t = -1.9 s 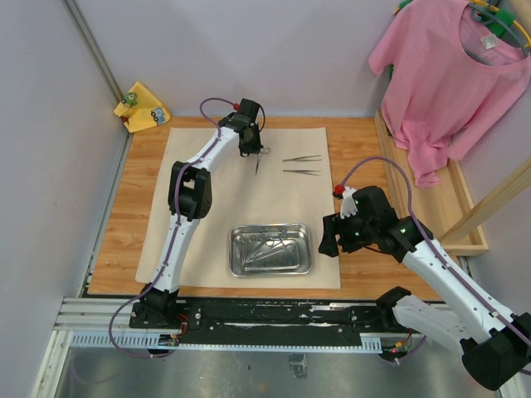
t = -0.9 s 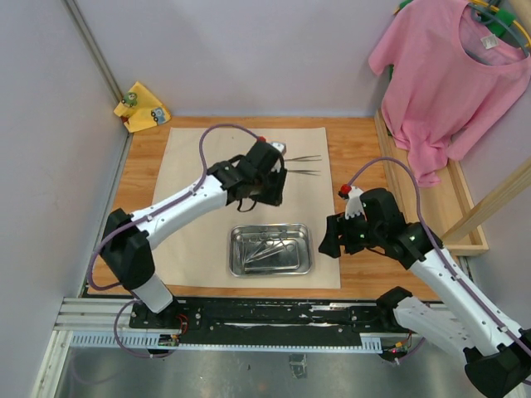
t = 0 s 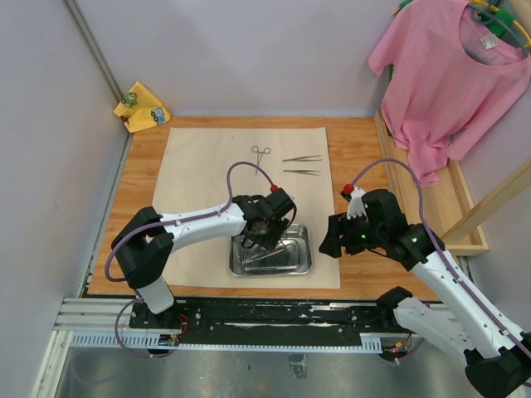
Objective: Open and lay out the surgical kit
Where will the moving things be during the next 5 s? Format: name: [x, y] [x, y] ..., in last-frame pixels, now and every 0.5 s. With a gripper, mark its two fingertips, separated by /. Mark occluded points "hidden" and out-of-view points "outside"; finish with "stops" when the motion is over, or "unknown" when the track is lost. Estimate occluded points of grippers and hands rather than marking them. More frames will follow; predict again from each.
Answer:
ring-handled steel forceps: [245, 249] [245, 249] [245, 249] [245, 249] [245, 249] [244, 252] [250, 255] [256, 254] stops
robot's left gripper: [260, 241]/[271, 247] [248, 245]/[259, 247] [245, 248]/[252, 248] [246, 248]/[252, 248] [244, 247]/[250, 247] [248, 247]/[248, 247] [249, 241]/[249, 241] [253, 236]/[254, 236] [247, 252]/[262, 248] [256, 254]/[269, 246] [247, 254]/[259, 244]
robot's right gripper: [321, 248]/[337, 243] [319, 249]/[335, 244] [319, 252]/[335, 247] [319, 253]/[335, 247] [319, 253]/[335, 247] [319, 254]/[334, 248] [318, 254]/[333, 248] [319, 254]/[333, 248] [315, 257]/[328, 251] [314, 261]/[325, 255] [313, 263]/[324, 256]

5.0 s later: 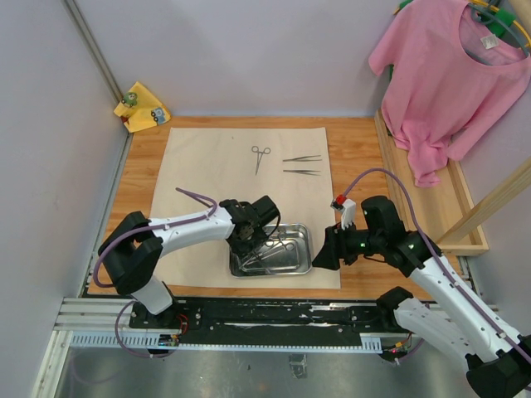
ring-handled steel forceps: [256, 254] [255, 254] [253, 254] [253, 254] [253, 254] [253, 254] [253, 254] [253, 254] [254, 253] [256, 253] [257, 229]
robot's left gripper: [248, 254]/[260, 244] [244, 251]/[253, 244] [248, 249]/[250, 248] [249, 247]/[249, 247] [253, 241]/[253, 241] [251, 247]/[253, 246] [254, 245]/[257, 244] [252, 248]/[255, 246] [255, 246]/[256, 246] [257, 244]/[257, 244] [262, 225]/[263, 225]

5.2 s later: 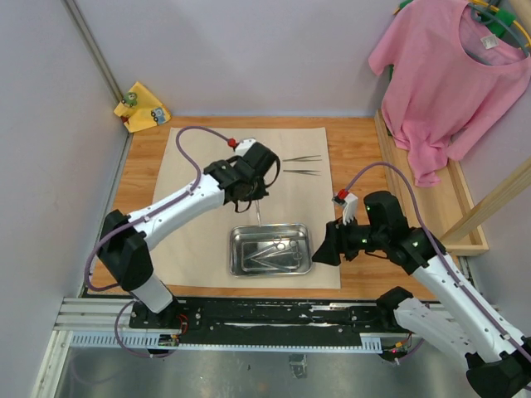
ring-handled steel forceps: [257, 206] [242, 169] [231, 149] [235, 156] stops
steel surgical scissors: [268, 249] [268, 249] [268, 249] [268, 249] [268, 249] [268, 249] [268, 249] [270, 248] [271, 248] [277, 250] [279, 250]
robot's left gripper: [257, 194]/[258, 194] [243, 159]/[243, 159] [233, 144]/[233, 144] [237, 152]/[237, 152] [234, 153]/[242, 154] [248, 141]/[258, 142] [271, 229]/[280, 234] [281, 238]/[289, 244] [284, 247]/[291, 255] [294, 249]/[294, 249] [295, 247]/[295, 247]
robot's right gripper: [313, 257]/[324, 250] [317, 251]/[328, 244] [316, 247]/[329, 241] [311, 245]/[324, 239] [308, 244]/[321, 238] [307, 244]/[320, 239] [309, 241]/[321, 236] [313, 240]/[327, 235] [315, 240]/[329, 235] [322, 231]/[337, 225] [323, 232]/[337, 226]

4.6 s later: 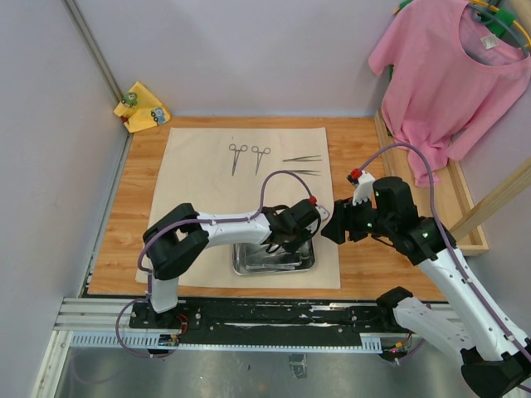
robot's left gripper: [295, 248]/[295, 248] [294, 247]/[294, 247] [288, 241]/[288, 241] [280, 244]/[285, 249] [277, 246]/[283, 252] [277, 243]/[284, 250] [262, 238]/[285, 255] [268, 243]/[285, 253] [274, 248]/[278, 250] [266, 249]/[274, 254] [267, 250]/[270, 252]
robot's right gripper: [322, 231]/[337, 226] [322, 232]/[337, 226] [322, 233]/[337, 227] [321, 234]/[335, 229] [320, 235]/[334, 230] [319, 238]/[333, 233] stops

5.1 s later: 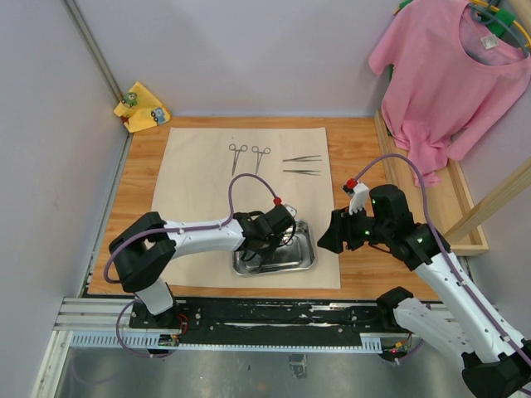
robot's left gripper: [267, 250]/[269, 252] [269, 246]/[270, 247] [272, 245]/[273, 245] [282, 240]/[294, 247] [280, 242]/[290, 248] [283, 247]/[287, 249] [283, 249]/[283, 249] [269, 239]/[285, 248] [260, 246]/[282, 257] [270, 248]/[284, 255] [277, 251]/[278, 251]

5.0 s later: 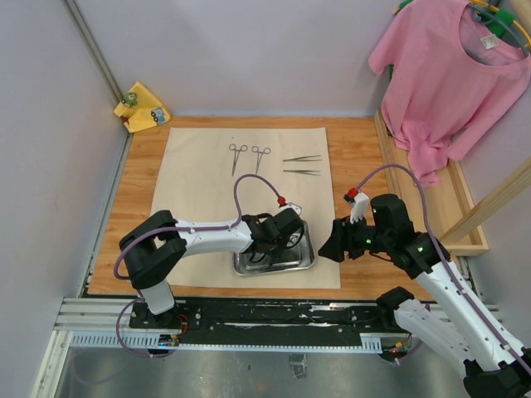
robot's left gripper: [277, 251]/[277, 251] [271, 251]/[272, 251] [271, 250]/[271, 250] [270, 246]/[284, 254] [279, 244]/[286, 248] [282, 245]/[282, 245] [278, 243]/[278, 243] [273, 244]/[280, 248] [272, 249]/[277, 251] [278, 249]/[278, 249] [282, 234]/[282, 234]

